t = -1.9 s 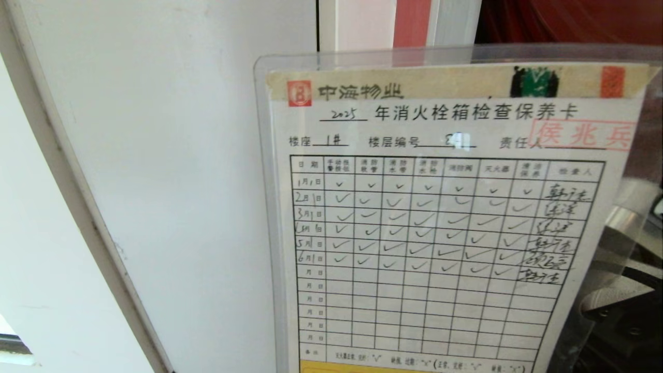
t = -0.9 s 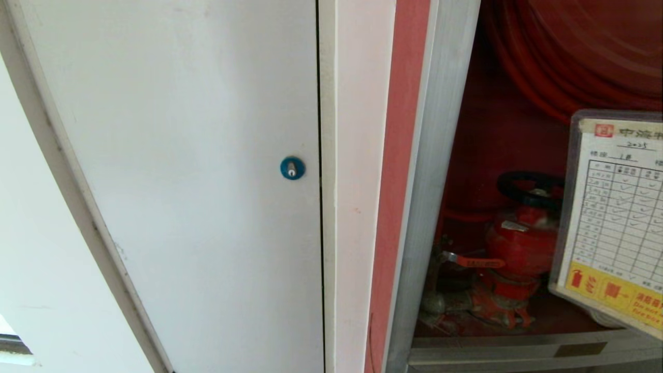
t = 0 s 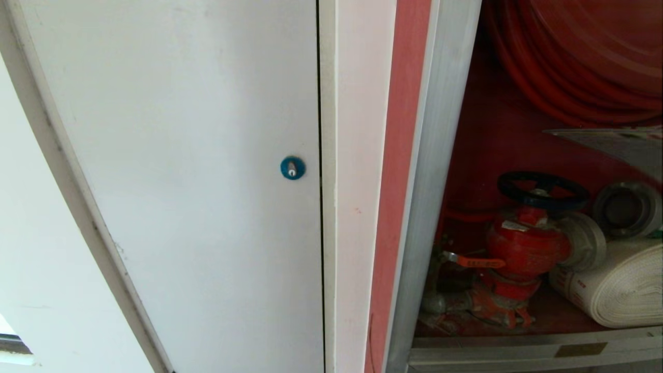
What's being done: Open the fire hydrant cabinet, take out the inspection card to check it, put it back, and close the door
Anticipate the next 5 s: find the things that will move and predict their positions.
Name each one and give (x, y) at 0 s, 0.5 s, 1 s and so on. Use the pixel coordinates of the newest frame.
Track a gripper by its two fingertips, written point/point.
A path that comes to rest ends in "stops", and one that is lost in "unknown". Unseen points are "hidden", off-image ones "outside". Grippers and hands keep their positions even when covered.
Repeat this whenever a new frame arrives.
laminated inspection card: (630, 153) (584, 174) (571, 181) (568, 183) (565, 182) (560, 186) stops
right gripper: outside (639, 151)/(646, 177) (608, 158)/(619, 183) (594, 165)/(607, 186) (582, 166)/(594, 188) (574, 172)/(588, 193) (584, 185)/(597, 206) (617, 219)/(631, 234) outside outside outside

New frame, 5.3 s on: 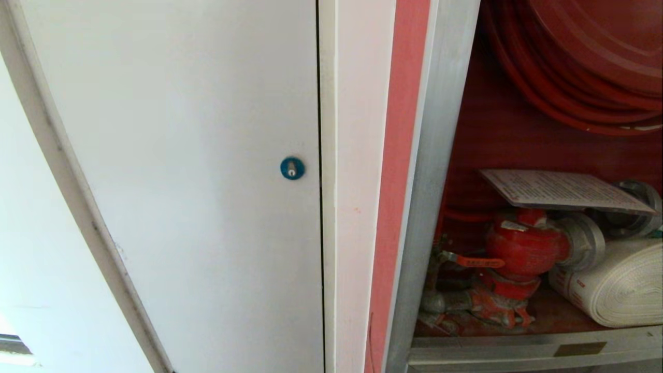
laminated inspection card: (562, 190) (562, 190) (562, 190) (562, 190) (562, 190) (562, 190) (562, 190) (562, 190) (562, 190) (558, 186) (530, 172)

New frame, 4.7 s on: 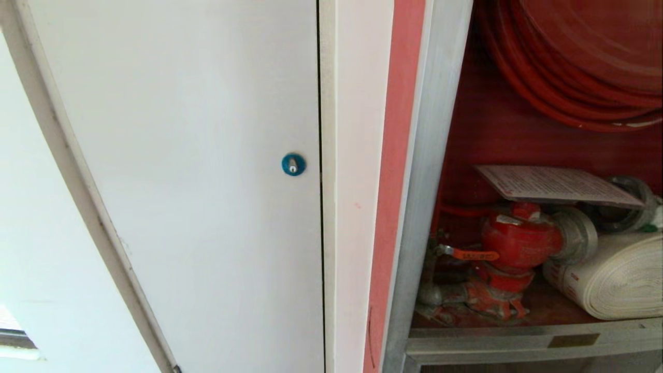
laminated inspection card: (555, 184) (517, 166) (490, 153) (466, 142) (455, 136) (449, 133) stops
frosted glass cabinet door: hidden hidden hidden (643, 187) (634, 166) (630, 155) stops

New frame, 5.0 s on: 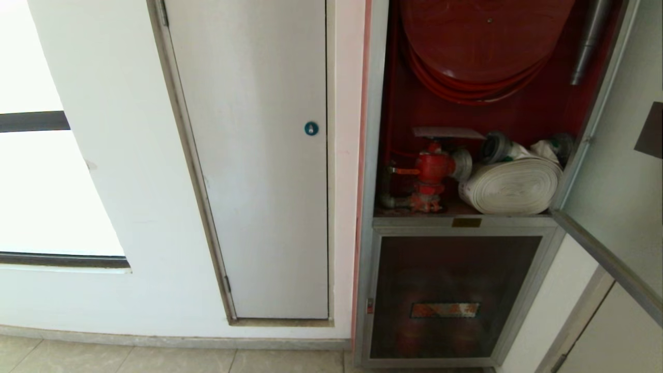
frosted glass cabinet door: (630, 155) (630, 155) (630, 155) (630, 155) (628, 156) (625, 158) (618, 158) (603, 152) (560, 135) (535, 125) (519, 118)
right gripper: outside outside outside outside outside outside outside (626, 154)/(628, 160) (564, 136)/(563, 142) (524, 132)/(523, 138) (498, 134)/(497, 140)

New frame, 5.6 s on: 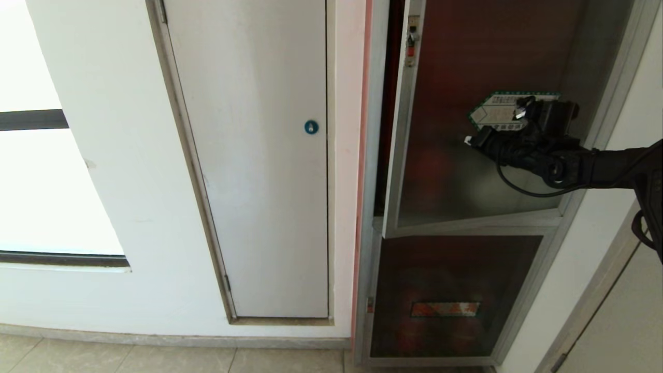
right gripper: (467, 138)/(465, 143) (493, 137)/(491, 143) outside outside outside outside outside outside outside outside outside

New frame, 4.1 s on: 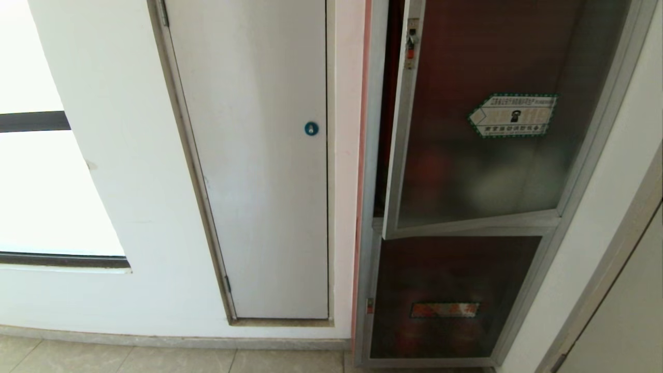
frosted glass cabinet door: (498, 113) (499, 114) (500, 115) (530, 120) (558, 132) (582, 153) (600, 177) (607, 187) stops

